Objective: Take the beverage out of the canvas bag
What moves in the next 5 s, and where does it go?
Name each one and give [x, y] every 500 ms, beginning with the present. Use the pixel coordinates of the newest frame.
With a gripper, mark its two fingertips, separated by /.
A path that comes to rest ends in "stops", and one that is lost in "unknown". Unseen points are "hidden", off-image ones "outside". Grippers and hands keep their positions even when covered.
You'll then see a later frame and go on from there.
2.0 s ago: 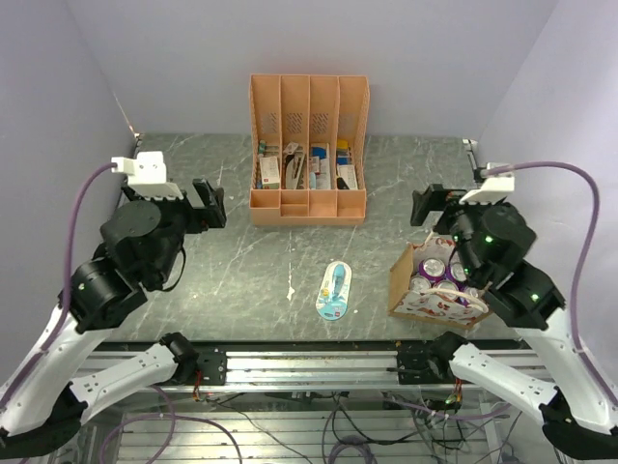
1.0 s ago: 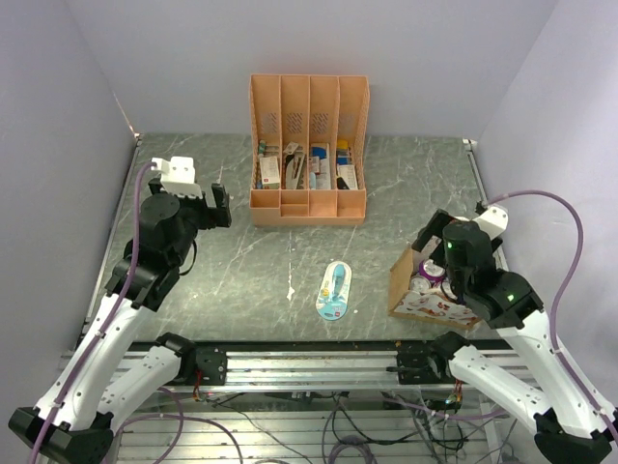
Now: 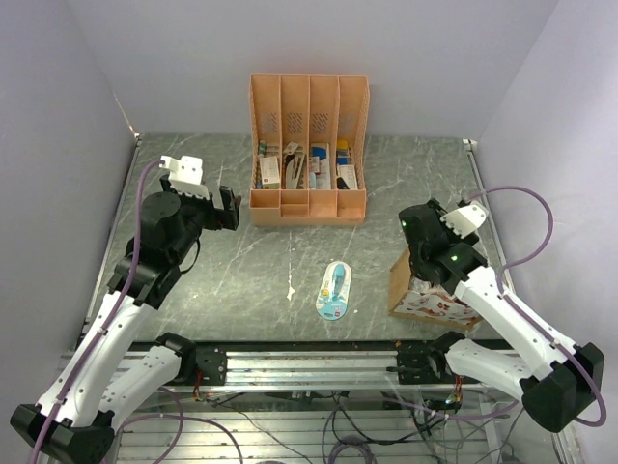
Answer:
canvas bag: [439, 285] [439, 284] [428, 281] [410, 282] [402, 279] stops
red cola can: hidden hidden hidden [425, 281] hidden [410, 276] stops
purple soda can: hidden [430, 271] [419, 267] [400, 268] [384, 275] stops
silver-topped can: [418, 288] [418, 288] [414, 288] [406, 291] [400, 294] stops
robot's right gripper: [422, 219]/[447, 241] [427, 218]/[429, 219] [401, 218]/[402, 218] [361, 236]/[362, 235] [337, 258]/[342, 254] [368, 243]/[393, 233] [410, 240]/[436, 247] [396, 246]/[419, 251] [387, 247]/[411, 252] stops

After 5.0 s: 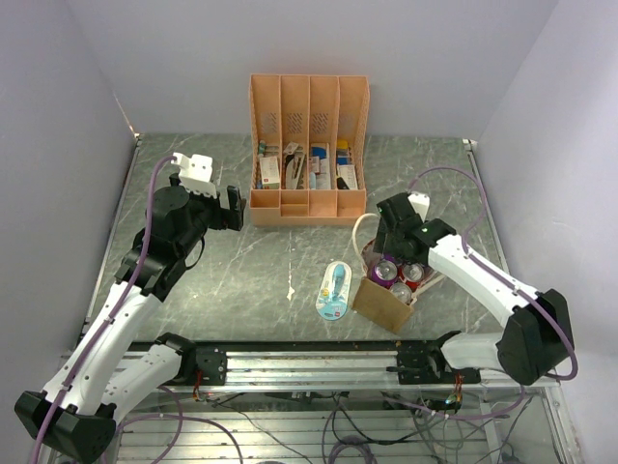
purple Fanta can: [393, 255] [393, 255] [394, 252] [400, 245] hidden hidden [441, 198] [456, 203] [463, 204] [463, 204] hidden
robot's right gripper: [382, 247]/[408, 253] [382, 253]/[406, 257] [383, 250]/[407, 253] [394, 233]/[419, 240] [412, 210]/[438, 220] [427, 185]/[453, 196] [436, 186]/[458, 198] [459, 192]/[476, 205] [459, 194]/[476, 207] [457, 190]/[482, 208] [448, 201]/[475, 221]

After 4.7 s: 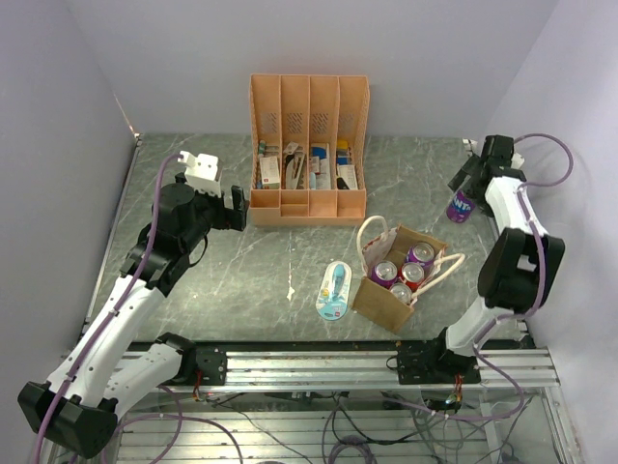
purple soda can: [419, 257] [419, 257] [419, 257] [419, 257] [416, 256] [413, 256] [414, 255] [418, 250] [413, 241] [408, 228] hidden
robot's right gripper: [455, 191]/[481, 211] [435, 195]/[463, 213] [389, 226]/[414, 234] [401, 246]/[428, 258] [409, 248]/[438, 262] [403, 254]/[430, 267] [406, 254]/[427, 264] [415, 239]/[437, 251] [406, 238]/[429, 248] [418, 214]/[441, 222] [456, 192]/[480, 205]

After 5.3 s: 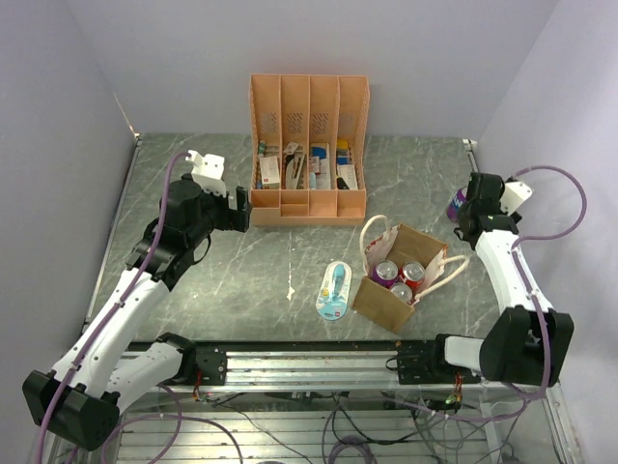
robot's right gripper: [471, 216]/[489, 233] [468, 231]/[482, 248] [465, 222]/[481, 238] [466, 220]/[483, 236] [465, 214]/[490, 236] [465, 217]/[489, 242] [411, 201]/[437, 214] [399, 245]/[427, 259] [406, 264]/[436, 285] [394, 267]/[424, 286] [391, 277]/[419, 293]

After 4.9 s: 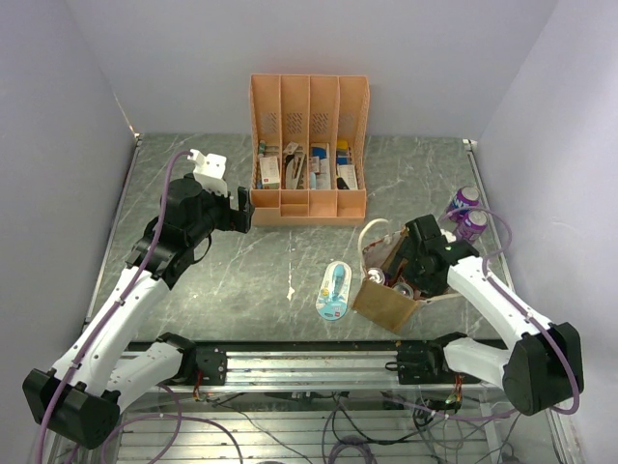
red cola can: [408, 277] [408, 277] [411, 274] [414, 264] [411, 234] [454, 254] hidden [462, 253] [471, 252] [476, 251] [478, 251]
robot's right gripper: [391, 277]/[420, 294] [397, 277]/[418, 292] [401, 265]/[422, 280] [404, 257]/[426, 270] [405, 231]/[426, 241] [443, 211]/[466, 226] [461, 230]/[481, 247] [465, 245]/[480, 264] [468, 248]/[481, 267] [472, 245]/[484, 264] [469, 236]/[488, 261]

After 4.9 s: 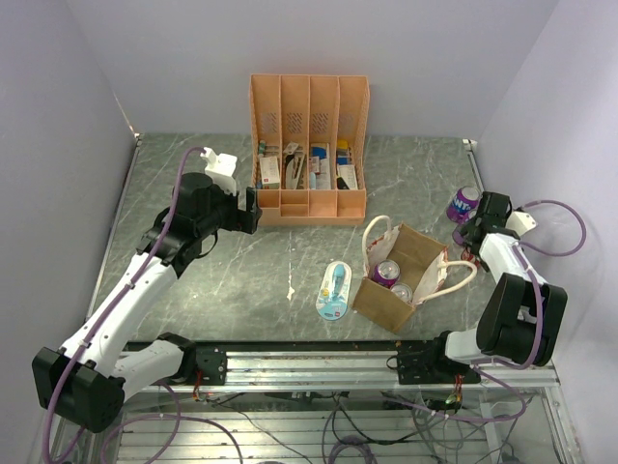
robot's left gripper: [230, 202]/[261, 211] [231, 202]/[262, 212] [231, 202]/[262, 211] [231, 202]/[262, 212] [233, 203]/[263, 213] [235, 205]/[266, 214] [313, 240]/[335, 250] [353, 266]/[380, 274] [357, 279]/[381, 286] [360, 291]/[380, 300] [361, 292]/[381, 300]
robot's right gripper: [469, 236]/[487, 262] [482, 227]/[503, 257] [415, 197]/[440, 207] [368, 251]/[393, 254] [382, 259]/[410, 270] [381, 276]/[409, 289] [389, 263]/[417, 278] [400, 255]/[428, 272] [396, 260]/[425, 277] [380, 273]/[408, 286] [380, 273]/[405, 284]

